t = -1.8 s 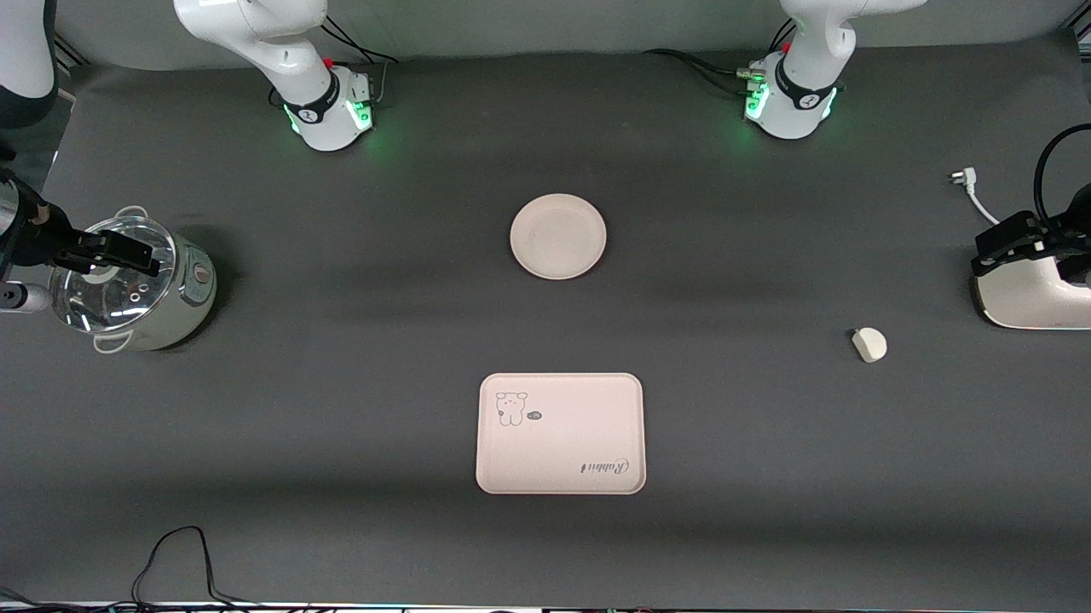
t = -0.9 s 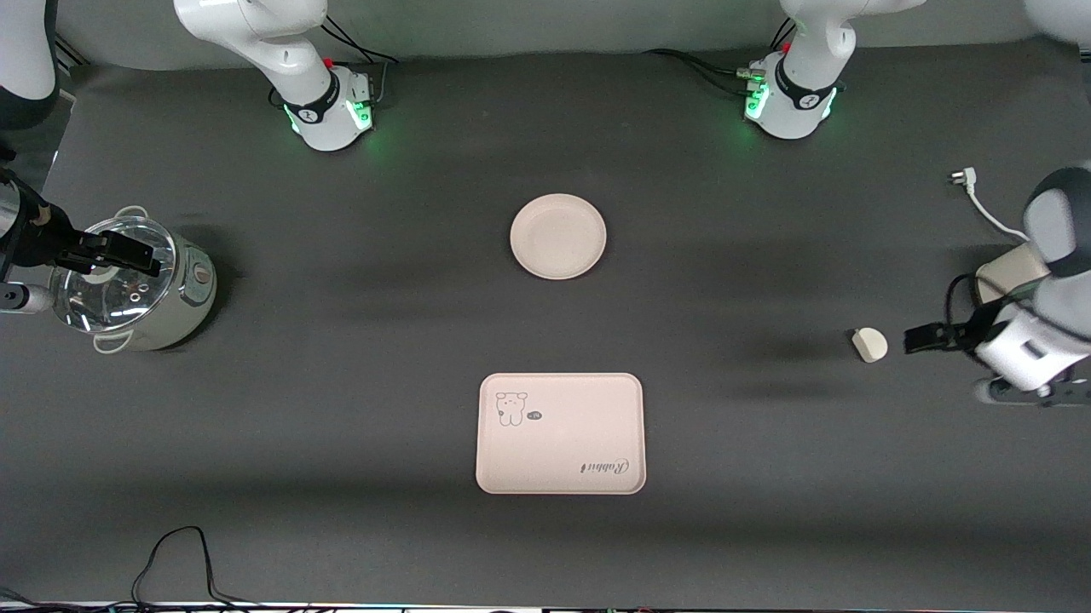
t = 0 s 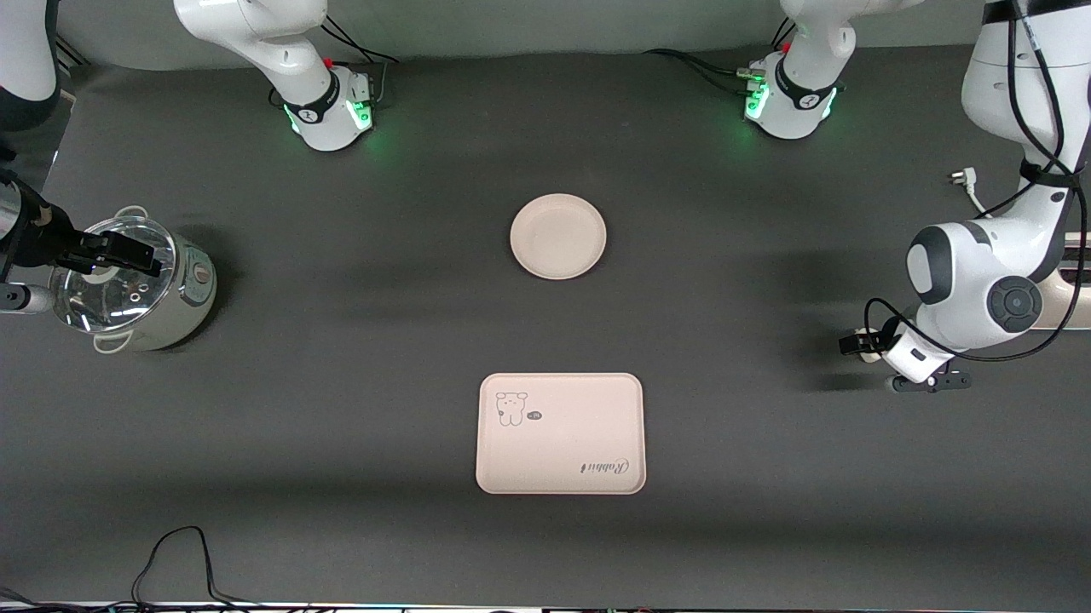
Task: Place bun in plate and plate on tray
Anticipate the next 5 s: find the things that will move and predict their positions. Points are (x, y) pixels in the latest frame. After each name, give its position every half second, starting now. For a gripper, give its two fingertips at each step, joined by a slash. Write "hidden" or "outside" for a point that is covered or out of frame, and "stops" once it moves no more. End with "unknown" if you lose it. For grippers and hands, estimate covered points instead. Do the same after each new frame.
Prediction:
small white bun: (869, 344) (813, 325) (757, 305) hidden hidden hidden hidden hidden (581, 249) stops
robot's left gripper: (846, 350)/(890, 347) (856, 348)/(868, 347) (779, 316)/(783, 316) (617, 254)/(620, 254) (562, 238)/(567, 238) (551, 250)/(582, 242) (544, 254)/(585, 244) (596, 308)/(644, 303) (800, 363)/(861, 367) (904, 291)/(971, 291) (909, 271)/(973, 267)
robot's right gripper: (94, 268)/(156, 270) (94, 268)/(156, 270) (95, 268)/(157, 270) (95, 268)/(157, 270) (95, 268)/(157, 270) (95, 268)/(157, 270) (95, 268)/(157, 270) (95, 266)/(157, 269) (172, 244)/(230, 242) (366, 184)/(425, 187) (477, 137)/(534, 137)

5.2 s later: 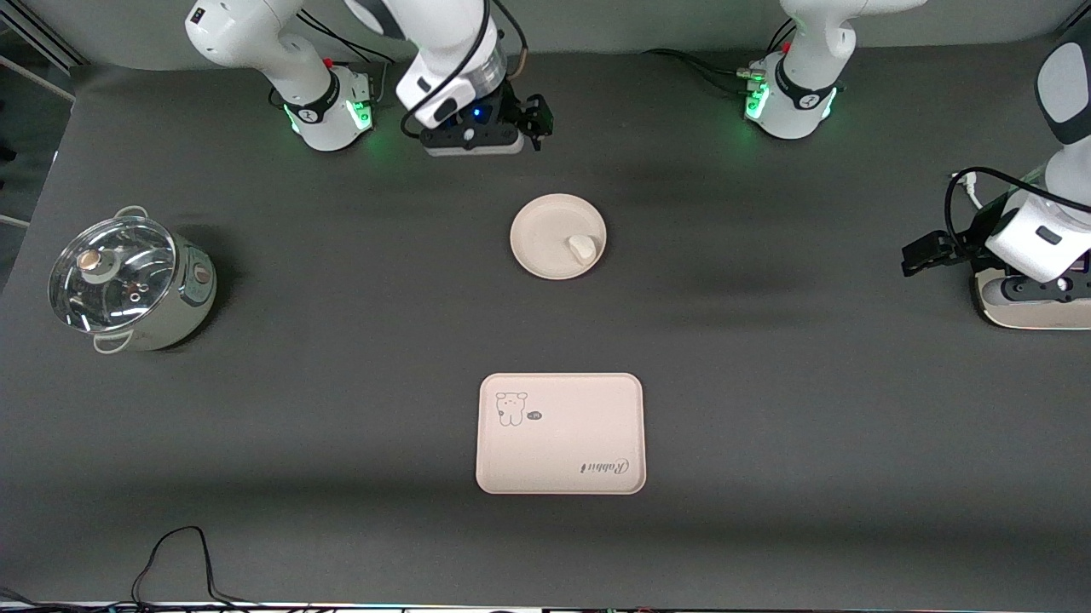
small white bun: (581, 249) (581, 249) (581, 249) (581, 249) (581, 249) (582, 249) (584, 249) (591, 244) (600, 242) (596, 289) (601, 368)
round beige plate: (557, 237) (557, 237) (557, 237) (557, 237) (557, 237) (558, 237) (560, 237) (567, 231) (574, 228) (570, 273) (572, 347)
robot's left gripper: (908, 270)/(972, 266) (932, 271)/(998, 265) stops
robot's right gripper: (480, 148)/(536, 146) (490, 194)/(537, 189) (490, 224)/(531, 218) (486, 248)/(526, 244) (493, 242)/(532, 238) (499, 242)/(530, 239) (514, 242)/(517, 242) (519, 238)/(521, 238) (527, 208)/(529, 208) (511, 252)/(513, 252) (515, 351)/(517, 351)

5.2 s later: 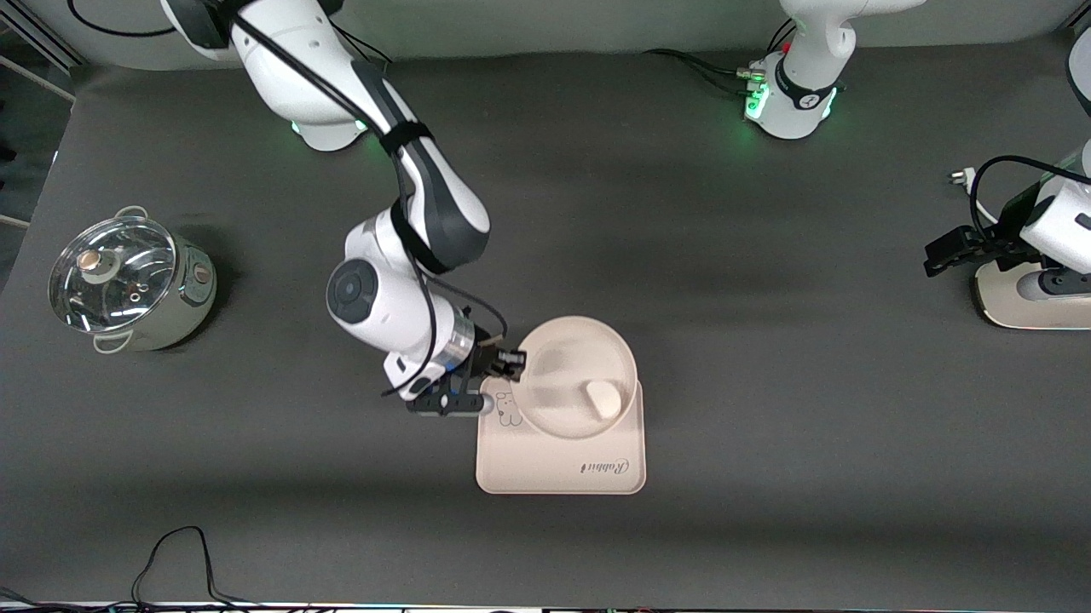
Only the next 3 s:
small white bun: (603, 398) (600, 445) stops
round beige plate: (575, 376) (571, 424) stops
robot's left gripper: (931, 270)/(997, 265) (931, 270)/(997, 265) (931, 270)/(997, 265) (931, 270)/(997, 265) (930, 272)/(997, 267) (940, 269)/(1007, 263) (953, 263)/(1024, 257)
robot's right gripper: (514, 380)/(516, 380) (515, 422)/(517, 422) (516, 425)/(518, 425) (506, 427)/(535, 429) (454, 400)/(504, 398) (244, 292)/(306, 288) (113, 264)/(174, 261)

